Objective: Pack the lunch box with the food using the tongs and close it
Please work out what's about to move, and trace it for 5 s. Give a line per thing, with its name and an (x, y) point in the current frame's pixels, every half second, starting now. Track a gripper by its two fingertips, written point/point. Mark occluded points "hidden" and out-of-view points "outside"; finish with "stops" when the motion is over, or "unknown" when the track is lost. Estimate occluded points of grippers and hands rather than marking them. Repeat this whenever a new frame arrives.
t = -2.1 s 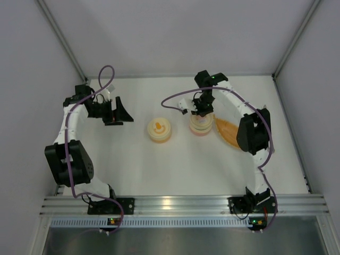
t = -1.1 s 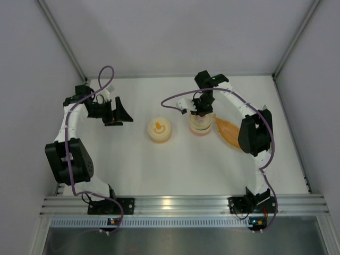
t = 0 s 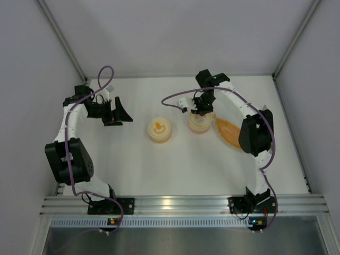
pink round container: (200, 124) (199, 124) (199, 124) (199, 123) (198, 130) (195, 144) (195, 146) stops
cream lid with pink tab: (200, 120) (200, 120) (200, 120) (200, 120) (199, 127) (195, 141) (195, 143) stops
robot's right gripper: (201, 115)/(201, 115) (201, 115)/(201, 115) (201, 117)/(201, 117) (200, 117)/(200, 116) (200, 126)/(200, 125) (196, 140)/(196, 139) stops

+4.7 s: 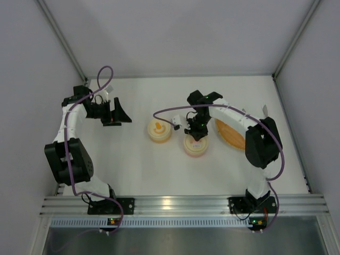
pink round container: (195, 147) (194, 148) (191, 153) stops
cream lid with pink tab: (195, 143) (195, 145) (192, 150) (191, 151) (190, 151) (191, 149) stops
yellow container with orange-tab lid: (159, 130) (159, 130) (159, 130) (159, 130) (159, 130) (159, 130) (159, 130) (159, 130) (159, 130) (160, 131) (161, 138)
robot's left gripper: (122, 124)/(131, 120) (121, 124)/(131, 120) (120, 123)/(130, 120) (120, 123)/(130, 120) (120, 123)/(130, 121) (120, 122)/(130, 120) (120, 122)/(130, 120) (119, 123)/(130, 122) (138, 121)/(147, 123) (154, 119)/(162, 123) (157, 126)/(163, 130)
robot's right gripper: (196, 140)/(196, 140) (196, 142)/(196, 141) (193, 147)/(193, 147) (189, 150)/(190, 148) (188, 149)/(194, 141) (188, 141)/(191, 136) (188, 154)/(188, 154) (190, 151)/(190, 151) (189, 146)/(191, 145) (192, 138)/(194, 133) (195, 136)/(198, 131)

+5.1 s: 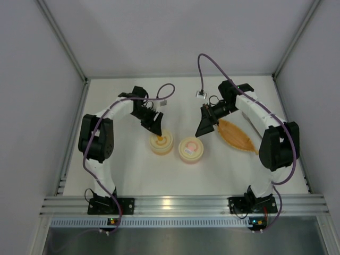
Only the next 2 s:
yellow container with orange-tab lid: (161, 142) (165, 154) stops
robot's left gripper: (157, 132)/(162, 135) (160, 142)/(165, 147) (146, 117)/(157, 125) (111, 124)/(127, 125) (105, 134)/(122, 135)
robot's right gripper: (196, 136)/(198, 131) (196, 136)/(198, 131) (206, 128)/(211, 121) (227, 136)/(241, 130) (236, 140)/(253, 136)

